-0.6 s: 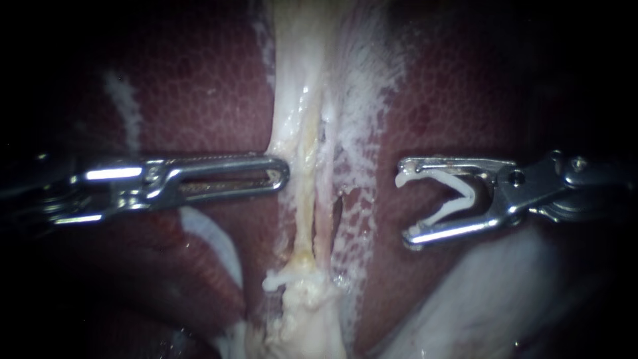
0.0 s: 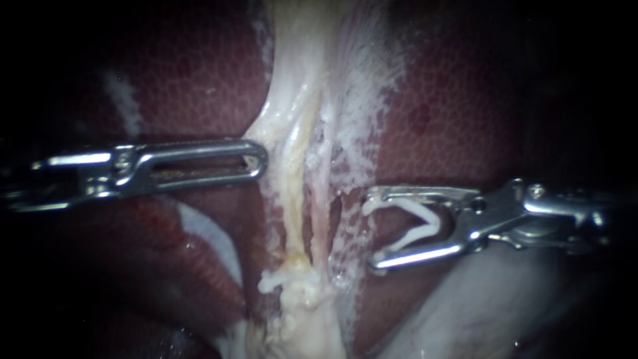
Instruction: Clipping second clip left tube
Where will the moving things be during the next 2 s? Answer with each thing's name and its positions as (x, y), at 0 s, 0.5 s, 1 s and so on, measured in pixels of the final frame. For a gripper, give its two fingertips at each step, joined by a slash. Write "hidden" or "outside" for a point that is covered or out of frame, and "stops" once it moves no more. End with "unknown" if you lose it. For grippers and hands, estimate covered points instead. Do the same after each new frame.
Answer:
white surgical clip: (405, 226) (357, 245) (310, 263) (285, 269) (267, 273)
yellowish tissue tube: (294, 185) (285, 186) (275, 187) stops
left gripper: (267, 159)/(264, 163) (256, 159)/(253, 163) (245, 159)/(242, 163) stops
right gripper: (366, 193)/(373, 266) (320, 215)/(327, 283) (274, 236)/(280, 299) (251, 247)/(257, 306) (233, 255)/(240, 310)

